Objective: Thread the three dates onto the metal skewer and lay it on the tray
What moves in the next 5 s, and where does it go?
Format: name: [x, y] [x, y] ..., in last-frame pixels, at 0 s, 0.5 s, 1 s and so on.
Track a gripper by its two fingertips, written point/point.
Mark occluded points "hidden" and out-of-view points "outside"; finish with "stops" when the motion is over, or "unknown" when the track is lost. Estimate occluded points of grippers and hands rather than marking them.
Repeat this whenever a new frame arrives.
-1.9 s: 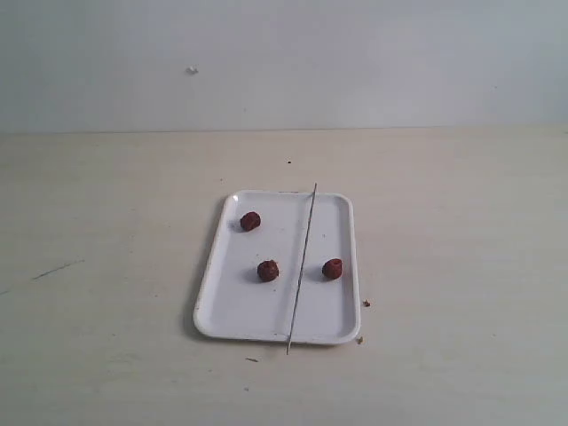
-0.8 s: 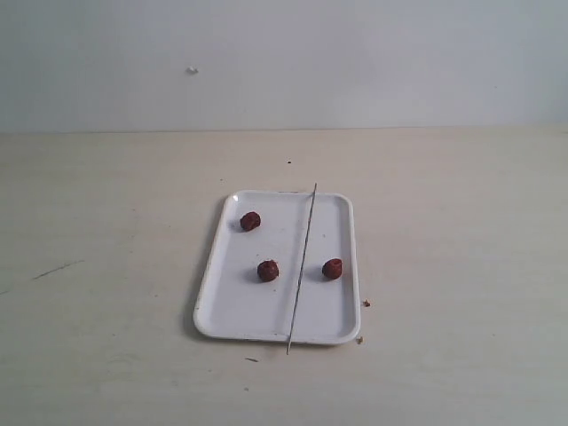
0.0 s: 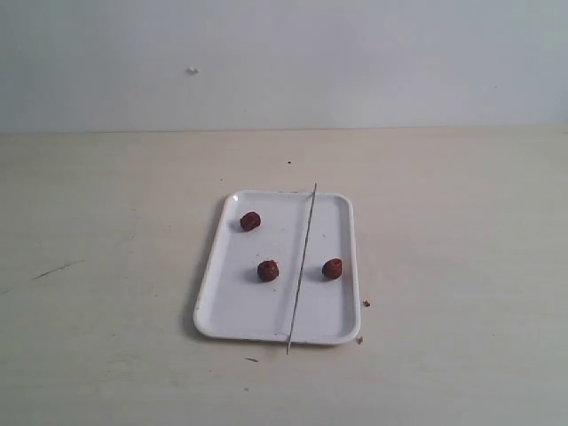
robot's right gripper: outside outside outside outside outside outside [336, 161]/[337, 162] [286, 253]/[315, 257] [280, 281]/[318, 285] [285, 307]/[318, 311] [285, 307]/[318, 310]

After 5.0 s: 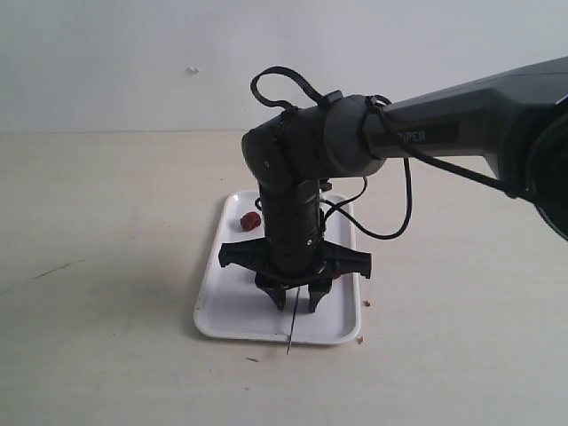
thin metal skewer: [302, 269] [296, 268] [296, 240] [311, 187] [343, 169] [388, 194] [458, 158] [499, 136] [504, 137] [510, 138] [514, 133]
robot's left gripper: outside outside outside outside outside outside outside outside [19, 9]/[20, 9] [142, 144]/[143, 145] [235, 164]/[236, 182]
robot's right gripper: [285, 307]/[318, 310] [288, 306]/[306, 308] [303, 288]/[305, 288] [300, 212]/[302, 212] [381, 224]/[384, 223] [411, 260]/[413, 259] [543, 313]/[546, 312] outside outside outside outside

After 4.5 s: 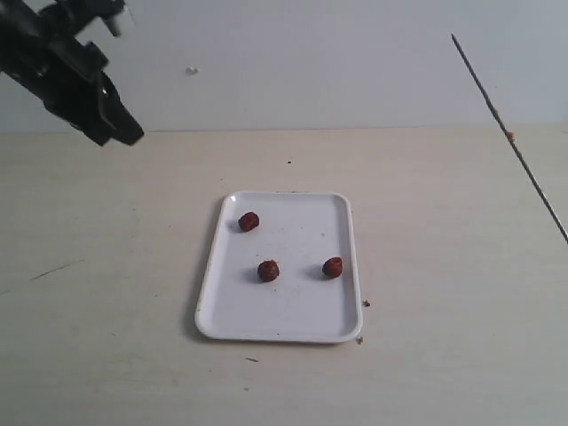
thin metal skewer: [510, 138] [514, 133] [517, 129] [520, 124] [519, 131] [516, 149] [507, 212] [499, 274] [478, 310] [447, 317] [433, 315]
dark red date: [332, 268] [332, 268] [332, 268] [332, 268] [332, 268] [332, 268] hidden hidden [371, 194] [351, 158] [337, 165]
robot's left gripper: [142, 144]/[143, 145] [235, 164]/[236, 182] [300, 187]/[315, 200] [317, 247]/[354, 264] [320, 260]/[355, 278] [319, 264]/[353, 282] [335, 230]/[354, 240] [334, 177]/[342, 187] [378, 207]/[379, 219] [344, 155]/[342, 167] [337, 168]/[338, 178]

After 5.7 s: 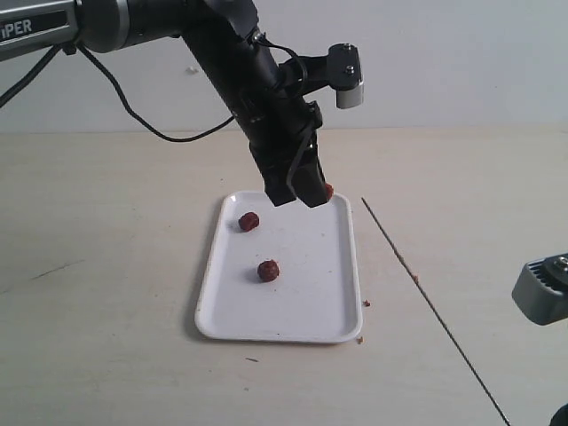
thin metal skewer: [436, 311] [436, 311] [426, 320] [423, 322] [449, 293] [448, 289] [441, 293] [430, 295] [422, 297] [421, 298] [396, 285]
dark red date: [324, 192] [324, 192] [324, 190] [324, 183] [319, 153] [307, 146] [294, 152] [288, 160] [292, 155] [298, 146] [303, 137]
robot's left gripper: [323, 195]/[323, 204] [322, 195]/[323, 204] [323, 194]/[323, 206] [327, 183]/[325, 195] [319, 150]/[318, 161] [319, 174]/[320, 183] [294, 161]/[299, 164] [288, 169]/[293, 172] [291, 166]/[296, 168] [298, 158]/[305, 157] [304, 146]/[313, 137]
robot's right gripper: outside outside outside outside [530, 398]/[532, 397] [523, 369]/[524, 367] [483, 350]/[485, 349] [474, 347]/[475, 345] [448, 341]/[449, 339] [457, 366]/[458, 365] [414, 361]/[416, 360]

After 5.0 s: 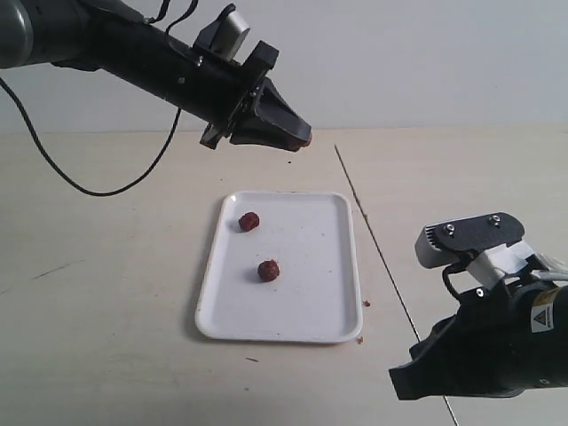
thin metal skewer: [396, 285] [390, 290] [388, 287] [367, 250] [343, 210] [325, 180] [315, 150] [350, 144] [389, 196] [413, 229] [413, 230]
dark red date: [303, 137] [309, 139] [311, 141] [312, 138] [312, 139] [311, 143] [310, 137] [343, 132] [375, 176] [396, 205] [396, 205]
robot's left gripper: [304, 146]/[313, 137] [314, 150]/[322, 139] [315, 150]/[323, 139] [315, 147]/[324, 135] [316, 152]/[325, 141] [317, 154]/[326, 142] [314, 167]/[339, 135] [312, 146]/[338, 113] [231, 188]/[264, 185] [209, 222]/[229, 241] [270, 229]/[267, 262]
robot's right gripper: [414, 361]/[416, 360] [417, 370]/[418, 369] [413, 359]/[415, 359] [394, 324]/[396, 324] [350, 261]/[351, 261] [338, 234]/[339, 234] [333, 211]/[335, 211] [363, 201]/[365, 201] [418, 275]/[420, 274] [427, 288]/[429, 287] [428, 288]/[430, 287]

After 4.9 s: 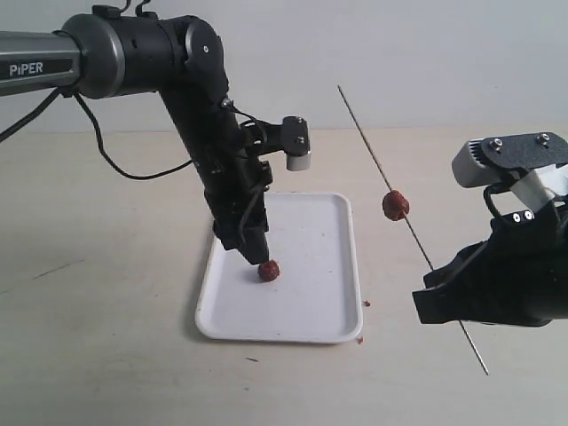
thin metal skewer: [413, 230] [414, 230] [414, 231] [414, 230] [415, 230] [415, 230] [415, 230] [415, 230] [415, 230] [415, 230] [425, 238]
dark red date: [396, 205] [396, 206] [396, 207] [396, 207] [396, 207] [397, 208] [397, 208] [397, 208] [397, 208] [397, 208] [407, 213]
dark red date: [268, 271] [268, 271] [270, 268] [270, 270] [270, 273] [270, 275] [270, 275] [270, 272] [270, 272] [270, 272] [280, 271]
robot's left gripper: [264, 233]/[264, 265] [271, 247]/[267, 279] [272, 252]/[269, 285] [267, 250]/[262, 282] [268, 256]/[264, 288] [267, 267]/[264, 298] [270, 264]/[268, 295] [267, 269]/[266, 292] [267, 269]/[265, 292] [266, 270]/[264, 291] [274, 270]/[277, 289]
robot's right gripper: [428, 288]/[429, 287] [430, 288]/[432, 287] [431, 289]/[433, 288] [433, 288]/[435, 287] [433, 288]/[435, 287] [434, 288]/[436, 287] [434, 288]/[436, 287] [434, 288]/[436, 287] [434, 288]/[436, 287] [434, 288]/[436, 287] [443, 294]/[445, 293]

